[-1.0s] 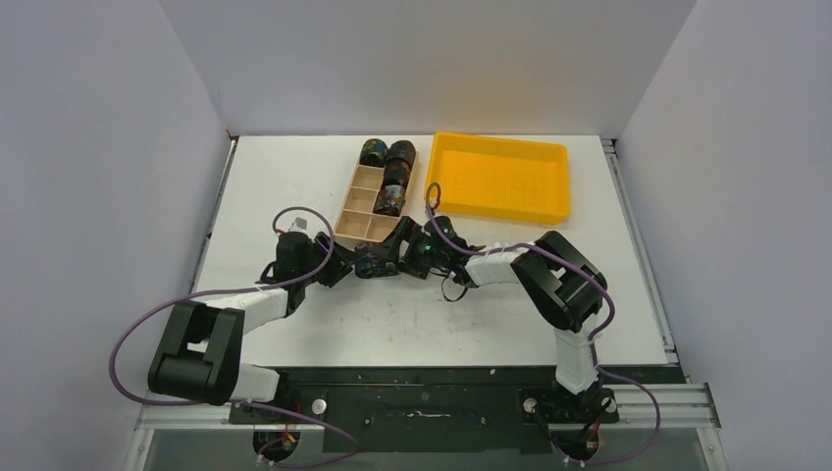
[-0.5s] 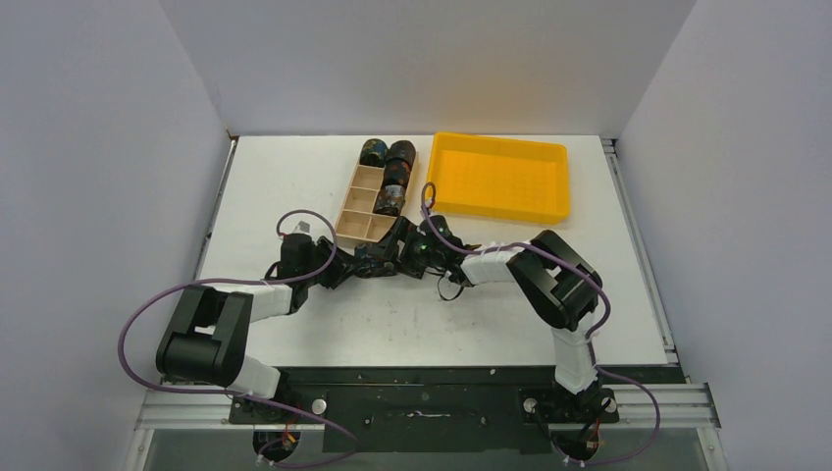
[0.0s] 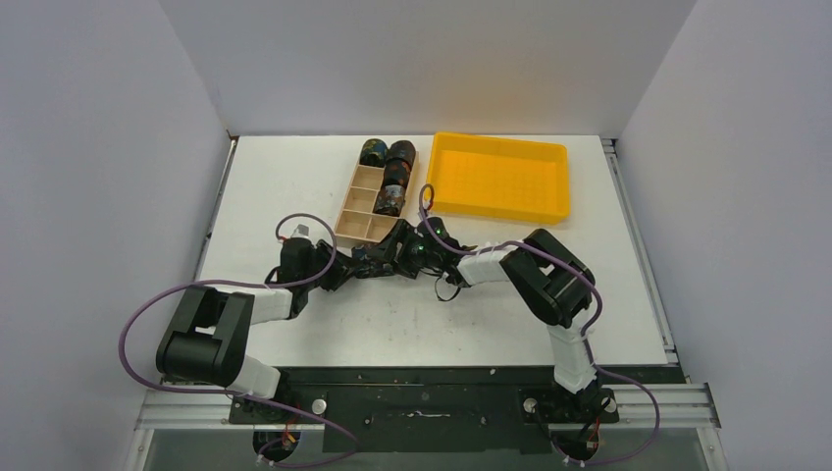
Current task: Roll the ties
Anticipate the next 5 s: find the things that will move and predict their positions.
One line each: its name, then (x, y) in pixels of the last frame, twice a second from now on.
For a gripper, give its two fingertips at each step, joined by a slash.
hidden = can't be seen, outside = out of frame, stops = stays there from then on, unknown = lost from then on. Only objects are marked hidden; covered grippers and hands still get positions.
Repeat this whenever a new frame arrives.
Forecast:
dark floral rolled tie: (373, 263) (371, 264) (370, 266) (396, 263) (429, 242) (441, 229) (421, 218) (407, 216) (407, 224) (406, 230) (406, 235)
wooden compartment box: (377, 200) (377, 200) (377, 200) (377, 200) (377, 200) (381, 202) (387, 209) stops
multicolored patterned rolled tie: (390, 200) (390, 200) (390, 200) (390, 200) (390, 200) (393, 200) (400, 206) (403, 211) stops
robot's left gripper: (355, 270)/(360, 263) (356, 271)/(361, 265) (355, 273)/(361, 266) (320, 234)/(340, 216) (315, 226)/(341, 212) (337, 227)/(350, 223) (355, 248)/(362, 245) stops
robot's right gripper: (368, 256)/(385, 268) (372, 261)/(381, 267) (373, 266)/(380, 270) (400, 255)/(409, 259) (440, 236)/(450, 238) (444, 225)/(456, 226) (439, 225)/(452, 223) (421, 232)/(433, 229) (410, 232)/(422, 228) (401, 238)/(413, 235) (399, 238)/(411, 238)

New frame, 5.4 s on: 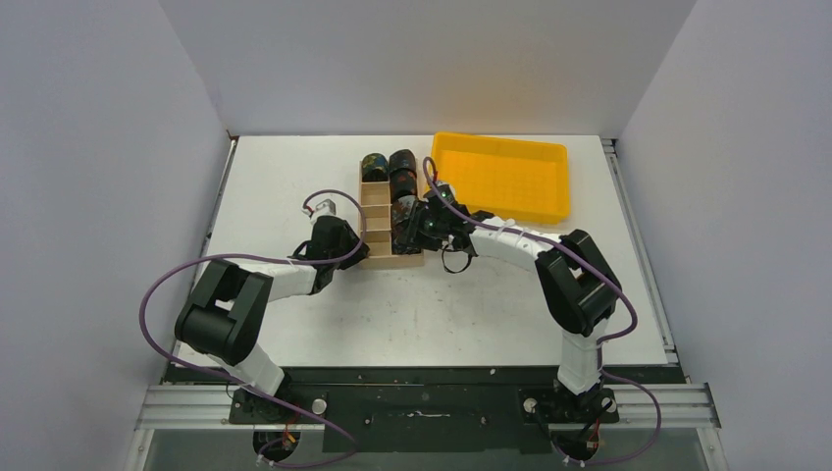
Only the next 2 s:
robot's right gripper: (398, 242)/(409, 245) (399, 245)/(411, 246) (392, 245)/(426, 244) (403, 238)/(439, 236) (408, 240)/(433, 239)

